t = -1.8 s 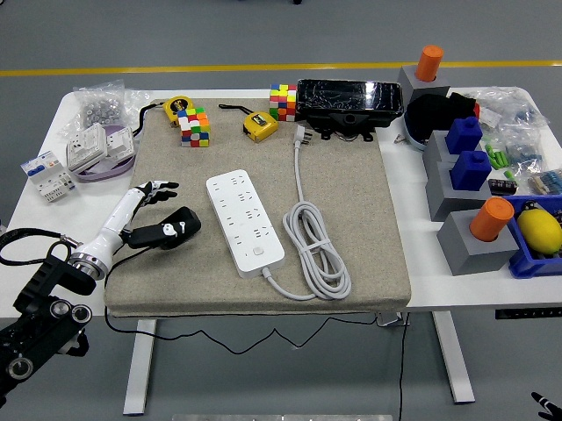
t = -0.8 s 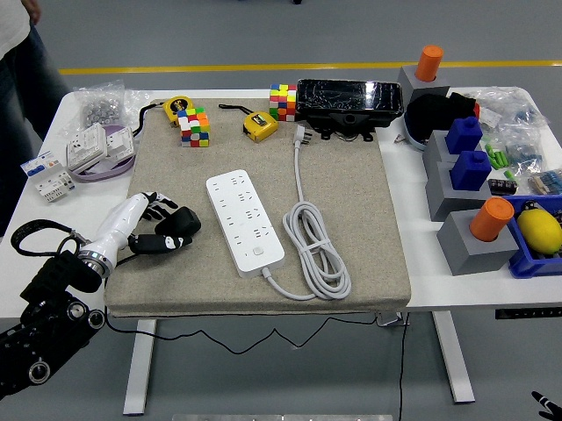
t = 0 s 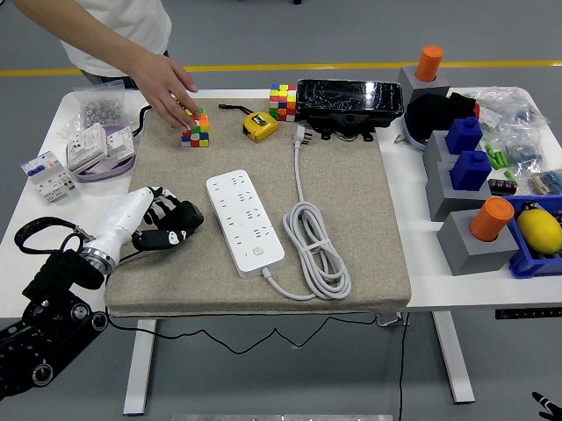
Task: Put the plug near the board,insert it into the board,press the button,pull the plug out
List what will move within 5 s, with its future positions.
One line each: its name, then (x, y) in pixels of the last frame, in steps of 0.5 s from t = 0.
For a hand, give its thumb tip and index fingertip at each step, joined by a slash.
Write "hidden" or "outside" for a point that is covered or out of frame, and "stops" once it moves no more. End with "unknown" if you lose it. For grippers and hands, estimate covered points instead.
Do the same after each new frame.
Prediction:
black power adapter plug: (181, 220) (205, 213) (209, 217) (213, 219) (212, 222) (209, 224) (211, 225) (212, 225) (212, 225) (212, 223) (216, 220)
left robot hand: (194, 232)/(181, 204) (216, 226)/(205, 196) (220, 229)/(209, 200) (224, 232)/(213, 203) (224, 235)/(212, 204) (222, 235)/(210, 206) (225, 238)/(214, 190) (227, 229)/(212, 170) (228, 245)/(210, 193) (233, 258)/(217, 216) (242, 253)/(229, 214)
human hand on the left: (197, 90)/(202, 116) (239, 160)/(240, 179) stops

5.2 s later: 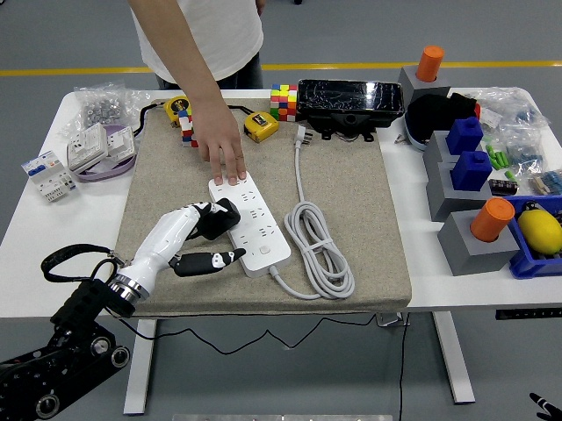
left robot hand: (246, 251)/(234, 212) (255, 246)/(245, 212) (262, 244)/(253, 211) (270, 244)/(261, 212) (277, 241)/(268, 209) (290, 238)/(282, 204) (288, 262)/(282, 219) (275, 288)/(270, 245) (274, 293)/(268, 257) (276, 285)/(270, 255) (273, 283)/(268, 251)

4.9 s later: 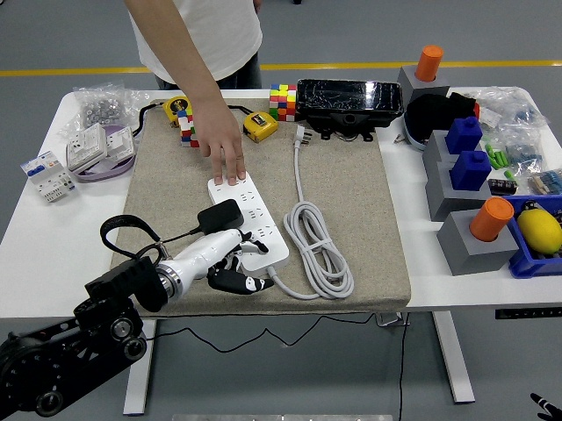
left robot hand: (273, 282)/(268, 252) (271, 285)/(267, 250) (278, 283)/(273, 248) (267, 231)/(262, 212) (269, 220)/(264, 205) (278, 254)/(275, 233) (269, 282)/(270, 242) (262, 294)/(266, 248) (264, 294)/(268, 251) stops
human hand on the left: (241, 160)/(242, 179) (241, 160)/(242, 179) (241, 160)/(243, 179) (241, 160)/(243, 179) (241, 160)/(242, 179) (241, 160)/(242, 179) (241, 160)/(242, 179) (245, 159)/(241, 180) (251, 169)/(223, 196) (249, 173)/(218, 200) (248, 172)/(218, 200)

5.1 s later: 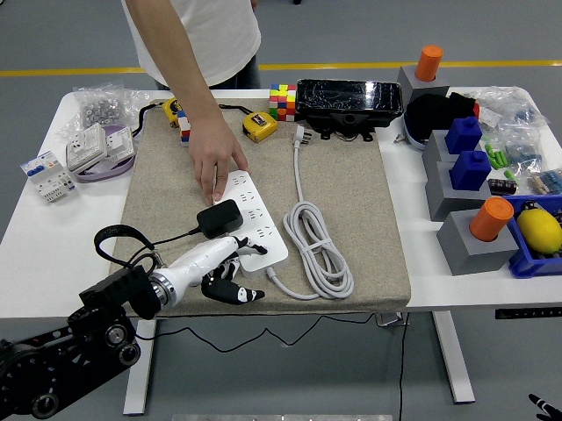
black power adapter plug: (220, 218) (219, 218) (218, 218) (218, 218) (218, 218) (209, 206) (187, 212) (182, 221) (177, 224) stops
white power strip: (249, 224) (247, 224) (246, 224) (246, 224) (246, 225) (246, 225) (246, 225) (245, 225) (244, 224) (233, 220) (234, 220)
left robot hand: (265, 294)/(267, 253) (262, 236)/(256, 204) (244, 228)/(235, 186) (238, 235)/(225, 198) (235, 232)/(223, 202) (225, 218)/(213, 189) (205, 223)/(191, 196) (199, 230)/(186, 202) (194, 232)/(184, 202) (194, 197)/(172, 159) (159, 169)/(134, 144)
human hand on the left: (248, 172)/(218, 200) (251, 176)/(216, 200) (253, 176)/(212, 201) (252, 176)/(212, 197) (253, 177)/(212, 197) (254, 177)/(212, 197) (255, 178)/(210, 201) (254, 177)/(209, 202) (252, 175)/(207, 201) (246, 175)/(198, 192) (231, 118)/(196, 154)
human hand on the right: (251, 4)/(253, 11) (250, 4)/(252, 10) (250, 2)/(251, 8) (250, 2)/(252, 8) (250, 2)/(251, 7) (249, 3)/(251, 9) (250, 4)/(252, 10) (250, 5)/(253, 12) (248, 5)/(250, 12) (247, 5)/(249, 13) (259, 5)/(268, 14)

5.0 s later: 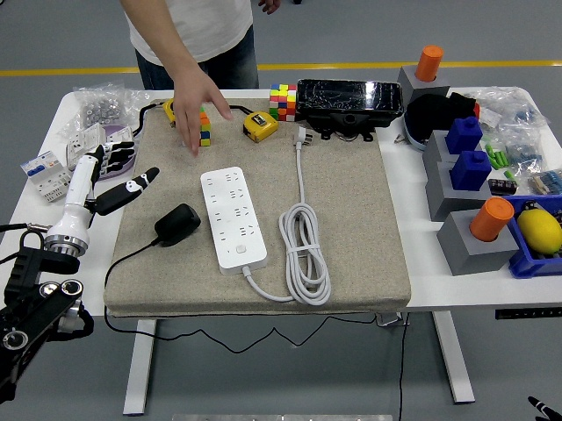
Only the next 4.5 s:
left robot hand: (159, 169)/(134, 144) (153, 169)/(131, 148) (151, 168)/(131, 150) (151, 168)/(132, 153) (150, 168)/(132, 153) (150, 168)/(132, 154) (150, 169)/(133, 156) (155, 174)/(138, 161) stops
right robot hand: (528, 397)/(536, 418) (527, 397)/(535, 418) (527, 396)/(534, 416) (527, 393)/(534, 414) (527, 392)/(533, 412) (528, 390)/(534, 410) (528, 383)/(535, 403) stops
human hand on the left: (231, 118)/(196, 154) (173, 76)/(156, 95) (109, 45)/(102, 60) outside outside outside outside outside outside outside

